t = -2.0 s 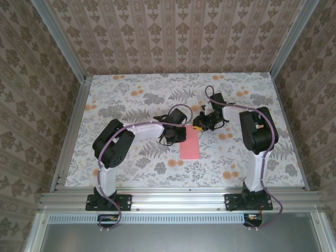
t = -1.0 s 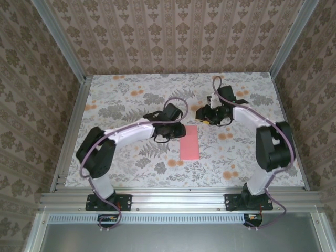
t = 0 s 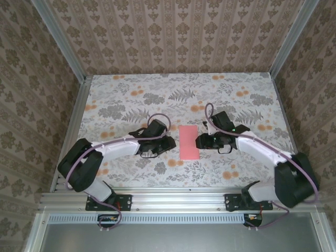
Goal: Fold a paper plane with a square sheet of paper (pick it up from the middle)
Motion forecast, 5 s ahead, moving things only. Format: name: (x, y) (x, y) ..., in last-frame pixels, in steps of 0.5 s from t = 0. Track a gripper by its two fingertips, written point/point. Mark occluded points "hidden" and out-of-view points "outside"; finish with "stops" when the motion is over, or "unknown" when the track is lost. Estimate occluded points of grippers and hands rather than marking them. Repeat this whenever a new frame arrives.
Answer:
robot's left gripper: (167, 148)/(173, 145) (157, 143)/(163, 139) (156, 144)/(163, 141) (157, 145)/(164, 142) (158, 146)/(164, 143) (159, 145)/(166, 141) (163, 141)/(171, 135) (170, 136)/(179, 131) (179, 134)/(180, 134) (182, 131)/(182, 131) (164, 138)/(167, 136)
robot's right gripper: (196, 145)/(203, 145) (193, 154)/(196, 146) (192, 165)/(193, 155) (191, 165)/(192, 155) (187, 155)/(189, 147) (187, 150)/(187, 149) (184, 147)/(184, 147) (183, 148)/(183, 147) (184, 149)/(186, 145) (186, 147)/(191, 138) (186, 157)/(189, 147)

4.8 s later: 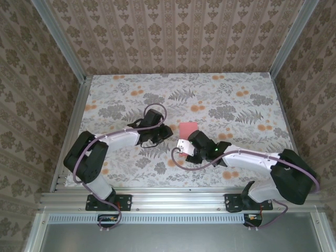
pink folded paper sheet: (188, 139) (188, 139) (188, 138) (184, 137) (180, 137) (175, 144) (173, 147) stops
robot's left gripper: (168, 136)/(171, 134) (164, 138)/(167, 136) (164, 138)/(167, 136) (162, 139)/(166, 136) (153, 134)/(163, 126) (154, 137)/(164, 127) (156, 145)/(164, 134) (161, 144)/(165, 138) (164, 144)/(167, 139) (167, 138)/(168, 137) (166, 139)/(166, 139)
robot's right gripper: (187, 156)/(190, 146) (185, 157)/(187, 147) (184, 147)/(185, 144) (184, 139)/(184, 139) (175, 132)/(175, 131) (172, 142)/(172, 142) (171, 147)/(172, 147) (172, 149)/(172, 149) (173, 150)/(173, 150) (173, 155)/(180, 146) (184, 146)/(185, 146)

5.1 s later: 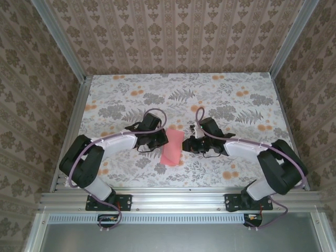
pink folded paper sheet: (173, 147) (175, 152) (176, 153) (176, 153) (176, 152) (176, 151) stops
robot's left gripper: (166, 142)/(166, 142) (170, 146)/(171, 146) (170, 149)/(174, 149) (167, 148)/(171, 148) (170, 148)/(173, 148) (172, 147)/(173, 147) (171, 146)/(171, 146) stops
robot's right gripper: (181, 148)/(182, 148) (178, 152)/(179, 153) (179, 155)/(180, 156) (180, 155)/(182, 155) (181, 154)/(182, 155) (181, 154)/(183, 154) (182, 153)/(184, 153) (181, 156)/(183, 157) (182, 158)/(184, 158) (182, 163)/(183, 163) (181, 165)/(182, 165)

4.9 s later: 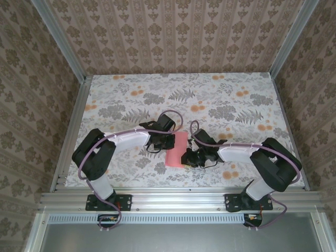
robot's right gripper: (181, 164)/(183, 164) (181, 165)/(183, 165) (181, 165)/(183, 166) (183, 150)/(184, 150) (183, 140)/(184, 141) (182, 140)/(184, 141) (183, 133)/(184, 134) (184, 131)/(186, 132) (185, 149)/(190, 148) (171, 168)/(177, 160) (168, 163)/(173, 157)

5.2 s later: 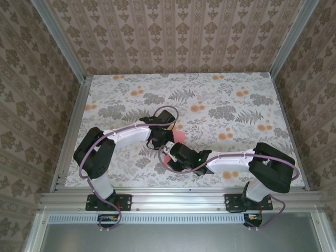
robot's left gripper: (169, 145)/(169, 145) (162, 144)/(169, 142) (150, 149)/(157, 146) (159, 154)/(160, 154) (163, 156)/(163, 155) stops
robot's right gripper: (170, 161)/(172, 158) (171, 159)/(171, 158) (168, 156)/(168, 156) (169, 155)/(169, 155) (170, 154)/(170, 154) (173, 151)/(174, 151) stops

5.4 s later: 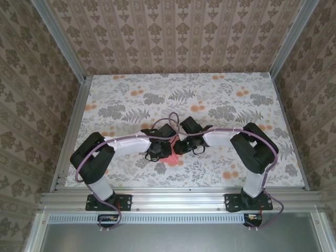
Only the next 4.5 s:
robot's left gripper: (164, 155)/(164, 155) (163, 155)/(164, 155) (162, 148)/(162, 148) (166, 146)/(166, 146) (164, 148)/(164, 148) (162, 152)/(162, 152) (161, 156)/(161, 156) stops

